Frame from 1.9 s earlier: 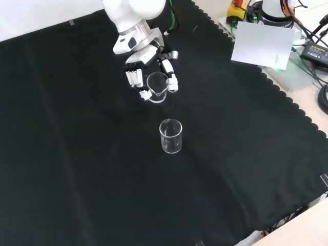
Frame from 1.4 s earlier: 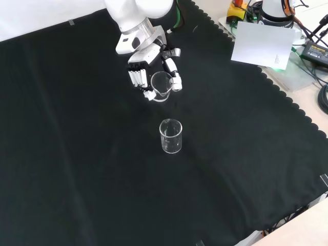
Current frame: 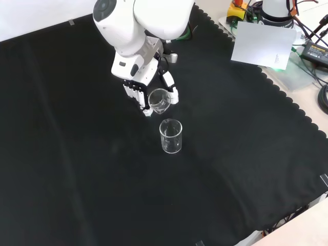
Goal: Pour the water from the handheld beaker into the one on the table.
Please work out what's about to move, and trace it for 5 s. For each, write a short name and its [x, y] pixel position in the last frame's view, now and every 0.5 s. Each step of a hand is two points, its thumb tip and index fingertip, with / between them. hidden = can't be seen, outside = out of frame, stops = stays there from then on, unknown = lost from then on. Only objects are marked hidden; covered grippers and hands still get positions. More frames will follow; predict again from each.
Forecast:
clear glass beaker: [160, 100] [160, 104] [162, 105] [163, 105] [164, 104] [166, 105] [166, 105] [167, 105] stops
white five-fingered robot hand: [174, 101]/[149, 114] [174, 104]/[150, 117] [176, 104]/[152, 118] [177, 104]/[153, 118] [178, 104]/[154, 117] [180, 105]/[156, 119] [180, 106]/[156, 120] stops

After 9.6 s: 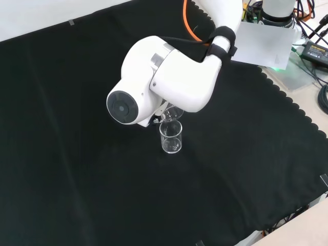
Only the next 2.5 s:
clear glass beaker: [173, 107] [173, 106] [173, 106] [173, 105] [173, 101] [172, 96]
white five-fingered robot hand: [186, 106]/[161, 121] [186, 106]/[161, 120] [186, 105]/[161, 120] [186, 105]/[161, 119] [186, 101]/[162, 116] [186, 95]/[162, 111]

